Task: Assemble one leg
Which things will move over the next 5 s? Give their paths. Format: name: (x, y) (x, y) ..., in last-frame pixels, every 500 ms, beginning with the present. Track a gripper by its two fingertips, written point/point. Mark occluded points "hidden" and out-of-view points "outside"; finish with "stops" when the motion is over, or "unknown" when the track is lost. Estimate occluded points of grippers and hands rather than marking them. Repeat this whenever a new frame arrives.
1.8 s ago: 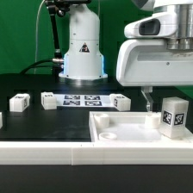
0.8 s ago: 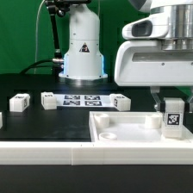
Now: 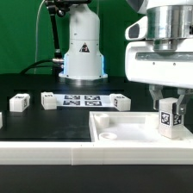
gripper: (163, 110)/(176, 113) (162, 110)/(178, 114) (153, 110)/(186, 115) (155, 112)/outside (156, 112)/outside (163, 113)/(187, 113) (165, 113)/(183, 114) (164, 112)/(179, 115) (166, 111)/(175, 115) (163, 110)/(177, 117) (157, 111)/(186, 119)

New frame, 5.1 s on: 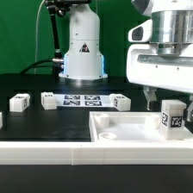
gripper: (156, 111)/(188, 118) (153, 113)/(191, 116) (156, 113)/outside (165, 113)/(182, 114) (165, 113)/(182, 115) (164, 112)/(179, 115) (166, 113)/(176, 116) (171, 113)/(176, 116) (164, 111)/(182, 118) (158, 111)/(191, 116) (155, 112)/outside

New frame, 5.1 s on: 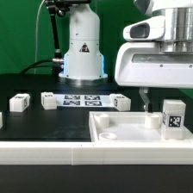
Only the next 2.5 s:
white table leg with tags: (173, 120) (172, 120) (170, 120) (166, 120) (160, 120) (154, 119)
white square tabletop: (139, 130) (138, 130) (136, 129) (134, 129) (130, 128) (126, 127)
gripper: (154, 112)/outside (153, 114)/(190, 115) (163, 114)/(180, 115) (155, 114)/(172, 116) (144, 113)/(160, 116) (138, 112)/(169, 118)

